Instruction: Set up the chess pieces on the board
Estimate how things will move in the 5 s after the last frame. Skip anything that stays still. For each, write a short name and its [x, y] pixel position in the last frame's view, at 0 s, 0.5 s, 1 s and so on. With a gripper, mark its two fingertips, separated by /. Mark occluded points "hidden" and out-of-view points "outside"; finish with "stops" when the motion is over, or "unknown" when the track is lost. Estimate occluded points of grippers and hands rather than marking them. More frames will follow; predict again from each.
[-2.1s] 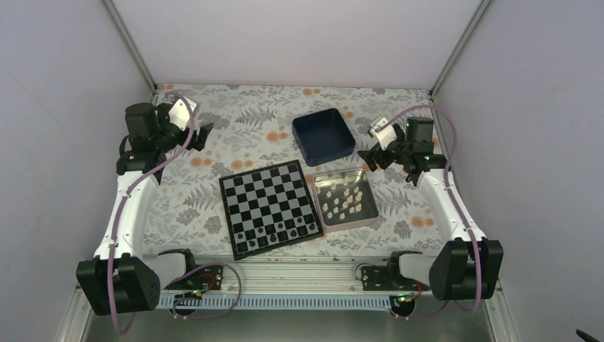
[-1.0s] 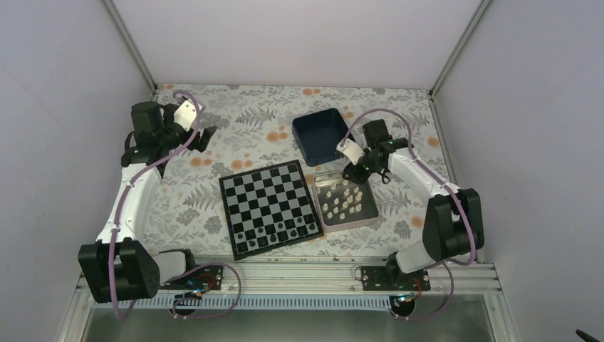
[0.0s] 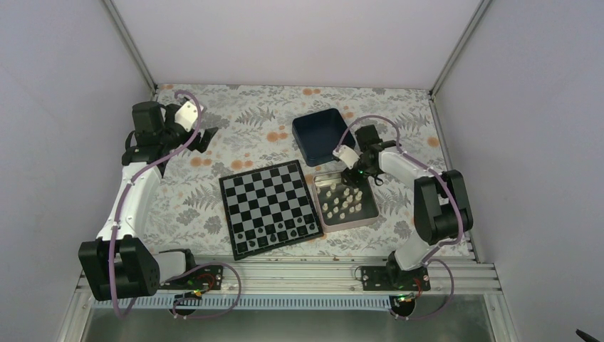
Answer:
white chess piece: [344, 181] [344, 181] [323, 158] hidden [266, 168] [266, 173] stops
robot's left gripper: [191, 109]/[217, 129] [193, 110]/[218, 130] [192, 109]/[217, 129] [180, 107]/[207, 126] [177, 111]/[204, 130] [178, 114]/[205, 133] [178, 115]/[205, 134] [179, 116]/[206, 134] [181, 115]/[207, 135] stops
robot's right gripper: [343, 182]/[349, 176] [344, 180]/[346, 179] [329, 157]/[331, 155] [274, 156]/[275, 154] [266, 165]/[266, 163] [264, 171]/[265, 170] [265, 173]/[266, 170] [266, 177]/[269, 165] [318, 175]/[324, 164] [333, 183]/[337, 176] [332, 186]/[337, 180]

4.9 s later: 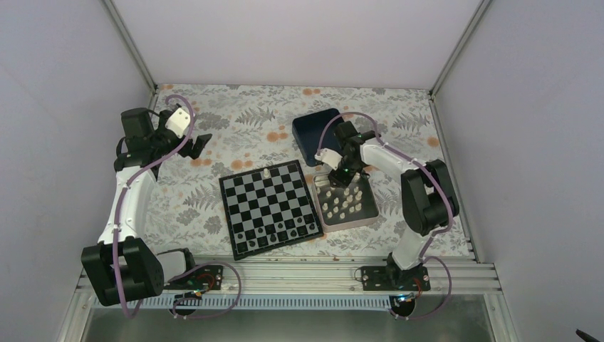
robot's left gripper: [186, 116]/[210, 135] [186, 116]/[211, 136] [187, 116]/[211, 136] [179, 113]/[206, 133] [175, 115]/[202, 134] [173, 116]/[201, 135] [173, 120]/[200, 138] stops
robot's right gripper: [333, 186]/[337, 179] [333, 186]/[334, 184] [319, 163]/[320, 162] [264, 158]/[264, 157] [252, 172]/[252, 171] [248, 185]/[248, 184] [241, 190]/[241, 189] [237, 184]/[237, 182] [237, 181]/[237, 180] [238, 180]/[239, 177] [238, 182]/[239, 174]

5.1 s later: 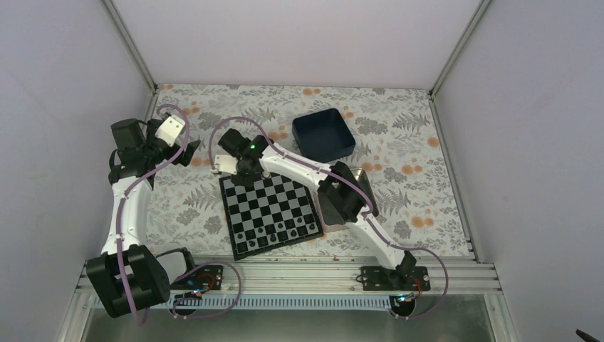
white chess piece: hidden hidden [346, 192] [346, 192] [346, 192] hidden hidden hidden [293, 167] stops
robot's right gripper: [239, 181]/[240, 172] [303, 145]/[308, 136] [350, 185]/[355, 177] [346, 190]/[351, 183] [346, 190]/[349, 187] [343, 178]/[344, 176] [299, 152]/[300, 150] [294, 162]/[294, 160] [292, 167]/[292, 165] [290, 169]/[293, 160] [318, 178]/[323, 168]

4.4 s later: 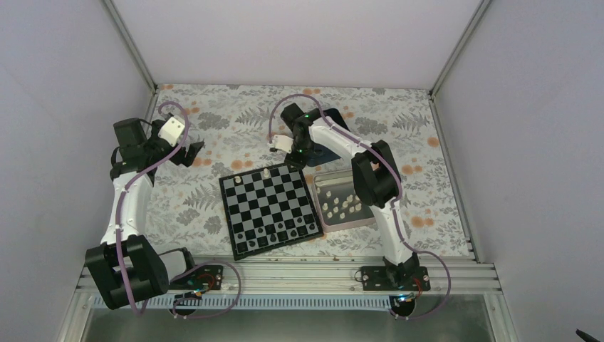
white chess pawn: [328, 194] [328, 194] [328, 194] [328, 194] [328, 194] hidden hidden hidden hidden hidden [294, 176]
robot's right gripper: [290, 170]/[293, 162] [310, 172]/[314, 161] [327, 192]/[331, 182] [326, 194]/[329, 186] [328, 194]/[330, 189] [330, 187]/[331, 186] [301, 167]/[302, 165] [295, 175]/[296, 173] [295, 177]/[296, 174] [296, 179]/[298, 173] [333, 190]/[337, 180]

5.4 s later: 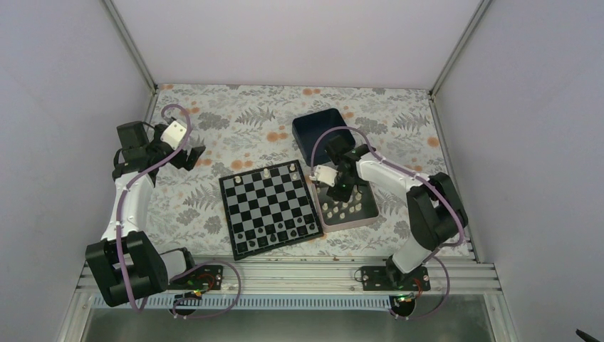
white chess pawn: [336, 200] [336, 200] hidden hidden hidden hidden [286, 177] stops
robot's right gripper: [334, 199]/[337, 191] [336, 201]/[339, 194] [336, 191]/[337, 190] [299, 164]/[300, 162] [289, 176]/[289, 174] [286, 178]/[287, 176] [286, 180]/[287, 172] [322, 186]/[326, 173] [336, 211]/[339, 200] [335, 210]/[337, 202] [337, 208]/[338, 205]

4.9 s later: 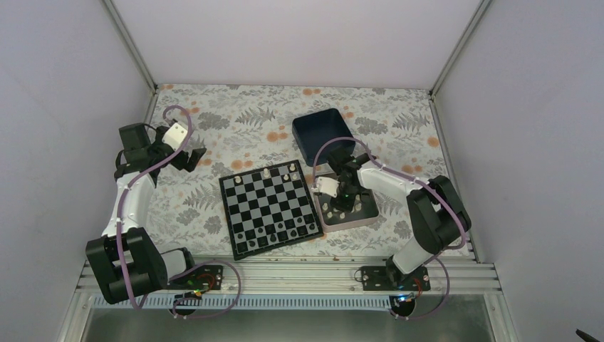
white chess pawn: [336, 210] hidden hidden hidden hidden hidden [277, 180] stops
robot's left gripper: [181, 131]/[205, 149] [181, 131]/[205, 149] [182, 131]/[205, 149] [182, 131]/[205, 149] [183, 133]/[206, 151] [183, 133]/[206, 151] [183, 133]/[206, 151] [184, 134]/[207, 152] [184, 134]/[207, 152] [207, 117]/[226, 141] [317, 140]/[316, 171]
robot's right gripper: [337, 209]/[338, 204] [334, 196]/[334, 194] [303, 162]/[304, 160] [279, 176]/[280, 174] [277, 178]/[277, 176] [277, 182]/[277, 177] [284, 170]/[286, 157] [329, 205]/[331, 193] [322, 208]/[325, 196] [331, 194]/[337, 180] [367, 161]/[384, 148]

